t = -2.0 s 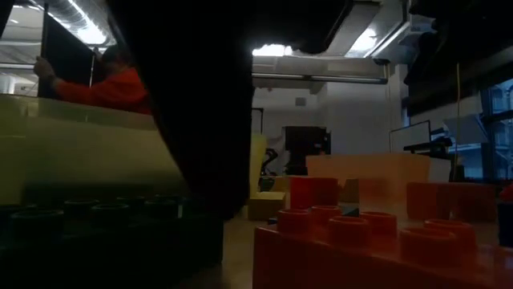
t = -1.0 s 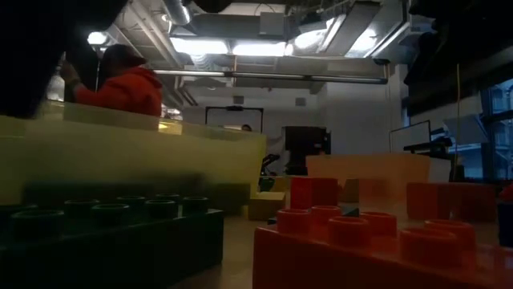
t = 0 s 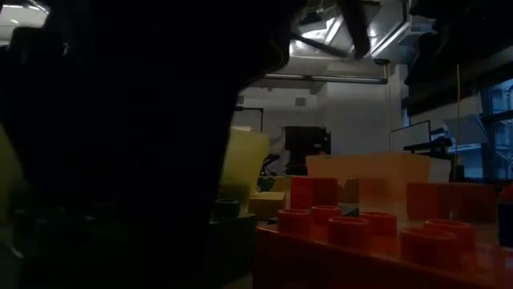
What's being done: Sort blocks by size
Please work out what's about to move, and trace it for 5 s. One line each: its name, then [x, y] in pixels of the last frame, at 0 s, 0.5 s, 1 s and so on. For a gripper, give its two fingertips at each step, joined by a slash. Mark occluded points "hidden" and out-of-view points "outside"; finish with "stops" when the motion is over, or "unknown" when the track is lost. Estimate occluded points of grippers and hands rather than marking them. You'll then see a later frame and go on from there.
green studded brick: [132, 249] [124, 241] [218, 71] [174, 129] [129, 187] [111, 200] [108, 201] [108, 206] [108, 213] [76, 211] [56, 210]
translucent yellow bin: [123, 161] [112, 161] [112, 161] [112, 161] [112, 161] [112, 161] [112, 161] [110, 169] [108, 181] [91, 169] [80, 162]
orange studded brick: [381, 257] [381, 257] [401, 262] stops
robot's left gripper: [112, 267]/[173, 273] [115, 249]/[144, 247] [189, 109]/[217, 62] [159, 75]/[162, 55] [173, 109]/[167, 97] [227, 115]/[221, 113] [244, 124]/[240, 123] [213, 154]/[197, 155] [179, 149]/[179, 149] [165, 146]/[165, 146] [125, 156]/[125, 156]

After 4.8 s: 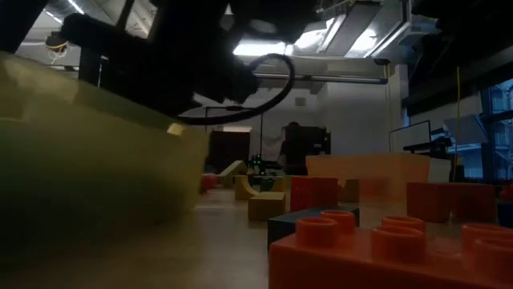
red arch block: [450, 202] [450, 202] [450, 202] [450, 202] [450, 202] [450, 202] [450, 202] [429, 174] [392, 128] [379, 121] [372, 123]
robot's left gripper: [141, 153]/[141, 153] [132, 154]/[129, 154] [146, 135]/[136, 136] [191, 28]/[190, 29] [165, 23]/[166, 21] [159, 49]/[160, 46] [145, 79]/[146, 77] [145, 84]/[145, 82] [145, 85]/[145, 85] [146, 89]/[148, 90] [146, 93]/[149, 93]
robot's right gripper: [432, 77]/[411, 85] [431, 77]/[411, 85] [431, 76]/[411, 84] [457, 58]/[424, 78] [438, 59]/[404, 86] [478, 138]/[420, 147] [465, 187]/[408, 185] [439, 204]/[420, 202] [385, 135]/[381, 138] [382, 125]/[375, 125] [374, 131]/[367, 132]

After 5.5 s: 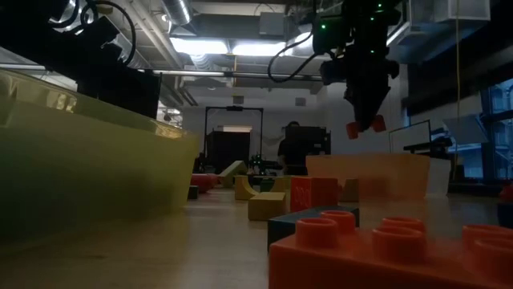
red arch block: [366, 126] [379, 147] [393, 169] [401, 181] stops
robot's left gripper: [146, 94]/[149, 94] [146, 94]/[150, 93] [147, 95]/[150, 93] [149, 108]/[155, 102] [164, 134]/[171, 133] [178, 156]/[185, 156] [186, 167]/[194, 168] [194, 162]/[198, 162] [197, 91]/[199, 85] [78, 77]/[64, 56] outside
robot's right gripper: [364, 130]/[360, 132] [360, 128]/[356, 132] [311, 111]/[313, 120] [291, 98]/[294, 108] [287, 96]/[290, 106] [282, 92]/[285, 102] [278, 89]/[281, 99] [277, 88]/[281, 99] [277, 75]/[276, 89] [281, 81]/[276, 92] [278, 133]/[278, 138]

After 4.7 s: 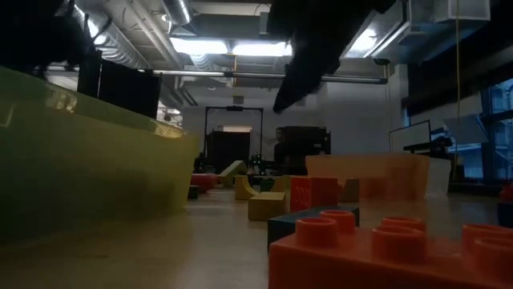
yellow arch block: [260, 189] [260, 189] [260, 189] [258, 184] [273, 150] [306, 130] [331, 142] hidden hidden hidden hidden
robot's left gripper: [6, 100]/outside outside outside outside [35, 113]/[16, 81] [103, 81]/[85, 53] [132, 92]/[124, 73] [142, 104]/[140, 92] [125, 154]/[123, 153] [113, 182]/[112, 185] [107, 187]/[106, 188]
robot's right gripper: [277, 104]/[275, 112] [279, 151]/[280, 154] [278, 186]/[280, 184] [276, 197]/[278, 195] [290, 150]/[288, 150] [329, 129]/[322, 127] [348, 134]/[343, 131] [348, 136]/[345, 134] [332, 123]/[330, 122] [308, 118]/[308, 119] [312, 96]/[311, 99]

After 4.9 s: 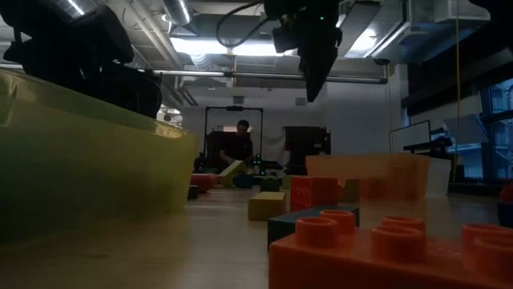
robot's left gripper: [107, 187]/[106, 188] [105, 188]/[102, 190] [103, 189]/[101, 190] [113, 180]/[110, 181] [154, 143]/[153, 141] [202, 72]/[200, 65] [214, 40]/[210, 30] [221, 26]/[217, 15] [226, 42]/[223, 27] [226, 52]/[224, 38] [183, 89]/[182, 77]
robot's right gripper: [313, 99]/[311, 102] [311, 96]/[310, 99] [311, 96]/[310, 99] [311, 96]/[310, 99] [294, 84]/[289, 91] [250, 48]/[239, 47] [236, 28]/[224, 21] [234, 26]/[227, 22] [246, 39]/[242, 37] [322, 93]/[318, 91] [369, 125]/[367, 124]

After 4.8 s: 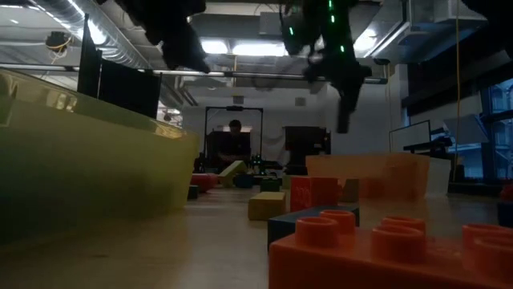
red cylinder block: [196, 184] [196, 184] [196, 184] [197, 184] [170, 150] [123, 94] [13, 56] hidden hidden hidden hidden
robot's left gripper: [208, 72]/[206, 60] [159, 100]/[157, 89] [182, 125]/[185, 119] [190, 172]/[195, 172] [182, 184]/[185, 184] [125, 104]/[122, 96] outside outside [102, 58]/[78, 34] [130, 70]/[111, 54] [136, 72]/[119, 56]
robot's right gripper: [352, 113]/[350, 112] [379, 136]/[377, 136] [384, 144]/[382, 143] [384, 145]/[382, 143] [378, 130]/[376, 129] [334, 107]/[335, 109] [296, 83]/[294, 87] [299, 74]/[296, 80] [345, 85]/[342, 92] [344, 144]/[346, 145] [327, 171]/[333, 169]

